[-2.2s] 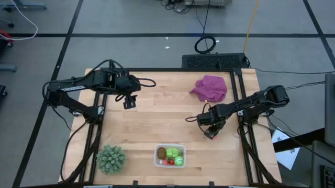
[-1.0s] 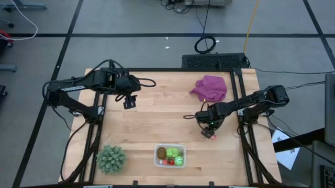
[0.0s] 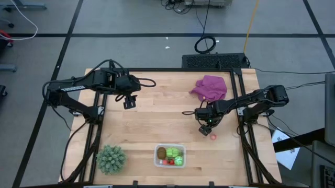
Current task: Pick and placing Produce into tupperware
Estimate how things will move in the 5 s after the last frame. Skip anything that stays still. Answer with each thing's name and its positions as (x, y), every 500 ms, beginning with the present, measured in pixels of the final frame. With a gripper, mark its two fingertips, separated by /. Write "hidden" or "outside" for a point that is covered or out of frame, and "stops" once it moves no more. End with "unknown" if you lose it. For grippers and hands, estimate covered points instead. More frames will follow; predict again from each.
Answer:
robot's right gripper: (206, 131)/(211, 126) (207, 130)/(211, 126) (208, 130)/(210, 127) (205, 133)/(207, 130) (196, 133)/(198, 130) (179, 143)/(179, 139) (175, 151)/(176, 147) (178, 152)/(178, 147) (178, 151)/(179, 147) (179, 154)/(179, 149) (179, 156)/(179, 152)

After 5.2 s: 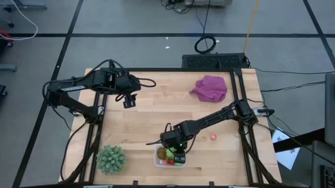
robot's right gripper: (178, 157)/(178, 153) (177, 158)/(178, 153) (184, 146)/(185, 140) (203, 131)/(205, 125) (214, 134)/(216, 129) (212, 137)/(214, 132) (212, 137)/(215, 132) (213, 137)/(216, 132) (214, 138)/(217, 133) stops

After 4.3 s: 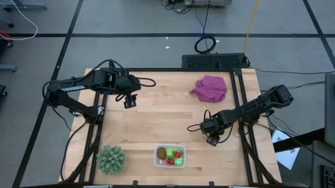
robot's right gripper: (214, 138)/(217, 133) (215, 139)/(217, 134) (215, 140)/(218, 135) (215, 139)/(216, 136) (199, 143)/(200, 140) (183, 144)/(182, 141) (175, 150)/(175, 145) (173, 160)/(173, 155) stops

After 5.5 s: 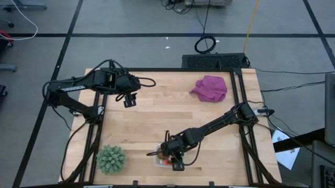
robot's left gripper: (134, 82)/(136, 93) (134, 82)/(136, 93) (134, 82)/(136, 93) (134, 82)/(136, 93) (134, 78)/(136, 89) (111, 78)/(112, 91) (111, 101)/(109, 112) (124, 111)/(121, 121) (127, 107)/(126, 118) (123, 96)/(124, 106) (120, 93)/(121, 103)
robot's right gripper: (172, 162)/(171, 156) (173, 163)/(173, 157) (173, 163)/(173, 158) (174, 161)/(173, 155) (171, 160)/(169, 152) (183, 132)/(183, 123) (201, 132)/(201, 123) (208, 134)/(206, 125) (208, 125)/(207, 118) (205, 111)/(205, 104) (208, 108)/(207, 101)

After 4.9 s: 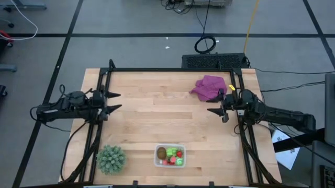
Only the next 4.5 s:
robot's left gripper: (122, 96)/(123, 106) (124, 97)/(124, 107) (128, 99)/(128, 108) stops
robot's right gripper: (207, 108)/(206, 101) (211, 109)/(210, 101) (211, 110)/(210, 103) (214, 113)/(212, 105) (212, 114)/(210, 107) stops

